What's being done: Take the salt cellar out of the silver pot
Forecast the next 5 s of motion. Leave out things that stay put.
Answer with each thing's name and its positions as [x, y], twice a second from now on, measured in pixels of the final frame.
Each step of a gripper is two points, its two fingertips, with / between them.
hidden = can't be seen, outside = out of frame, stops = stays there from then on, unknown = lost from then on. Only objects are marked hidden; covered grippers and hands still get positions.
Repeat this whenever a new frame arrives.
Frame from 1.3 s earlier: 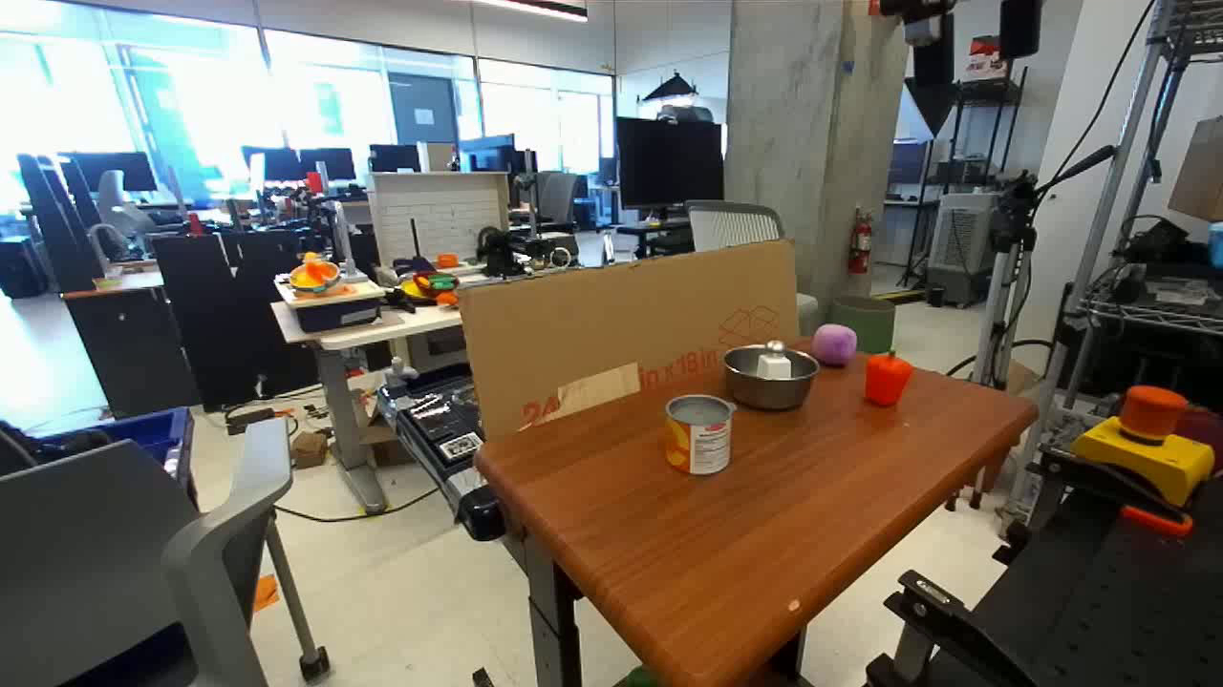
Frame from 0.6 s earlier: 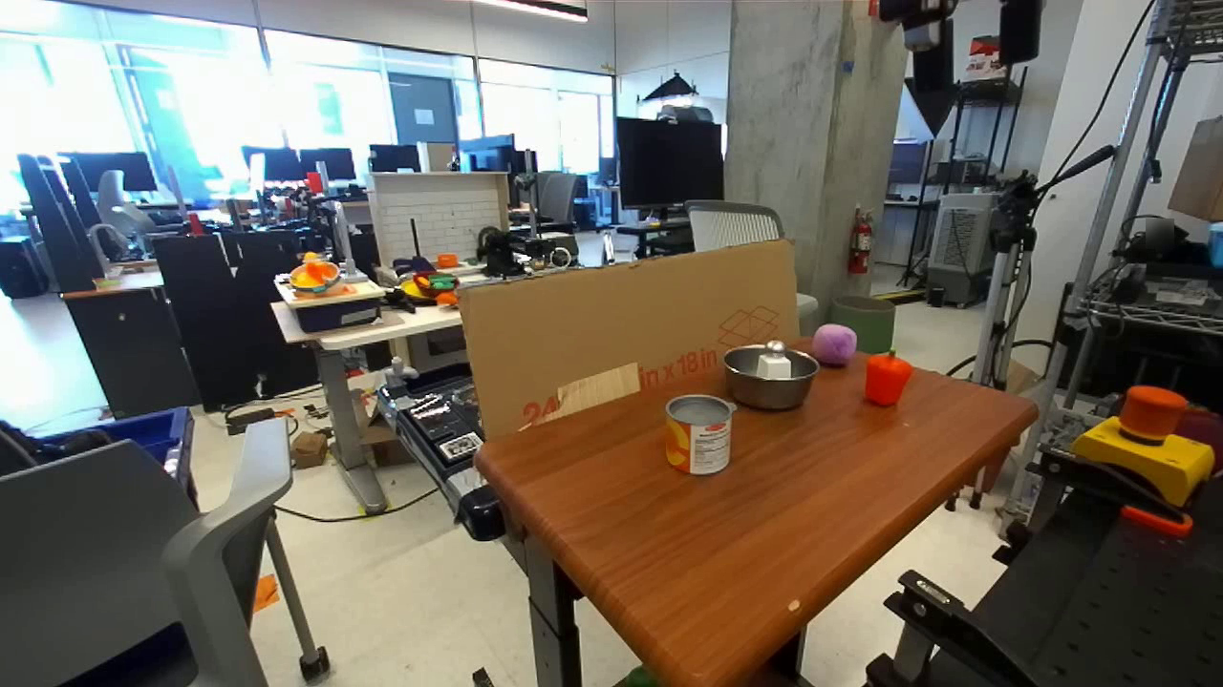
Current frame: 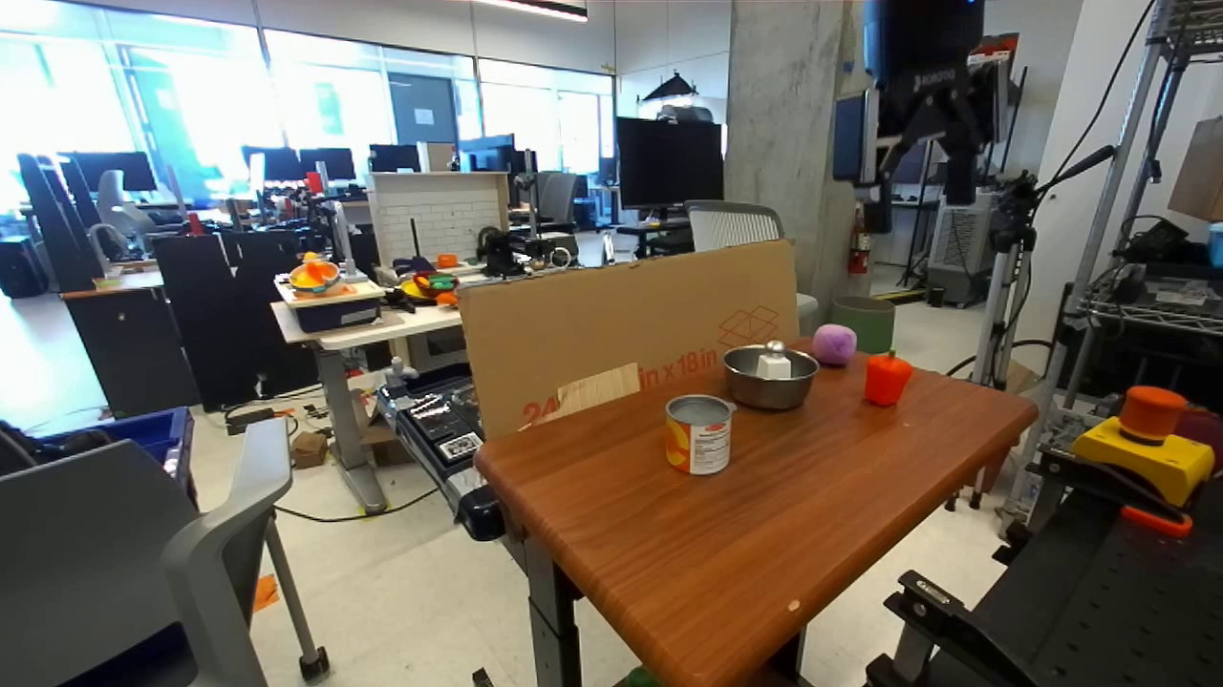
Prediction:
white salt cellar with silver cap: [774, 372] [774, 372] [774, 372] [774, 372] [776, 372] [778, 372] [771, 363] [756, 332] [818, 346] [880, 380] [882, 410]
gripper: [957, 203]/[882, 230] [933, 294]/[857, 318] [880, 313]/[805, 331] [846, 330]/[775, 344] [831, 343]/[761, 356] [811, 349]/[765, 358] [794, 356]/[772, 361] [775, 312]/[753, 317] [819, 272]/[797, 277] [929, 358]/[911, 366] [960, 426]/[944, 441]

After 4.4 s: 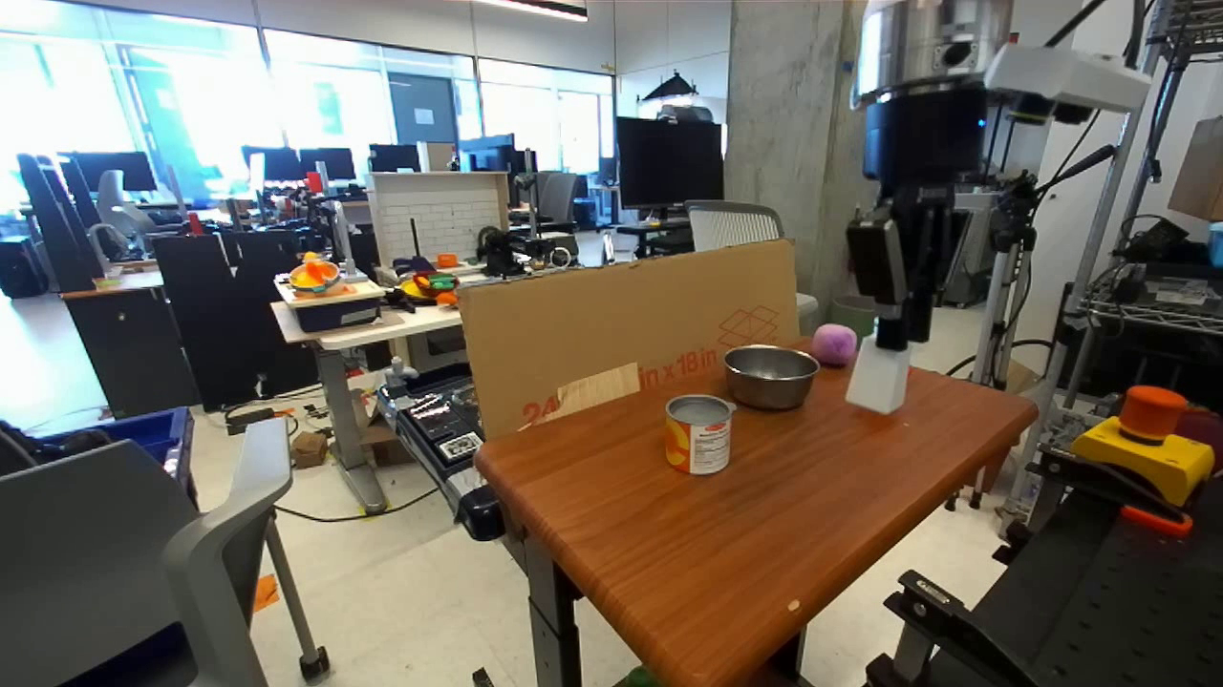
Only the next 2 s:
white salt cellar with silver cap: [879, 374] [881, 404] [884, 434] stops
gripper: [911, 339]/[893, 347] [959, 415]/[943, 428] [928, 427]/[912, 441] [911, 415]/[885, 435] [901, 333]/[842, 361]

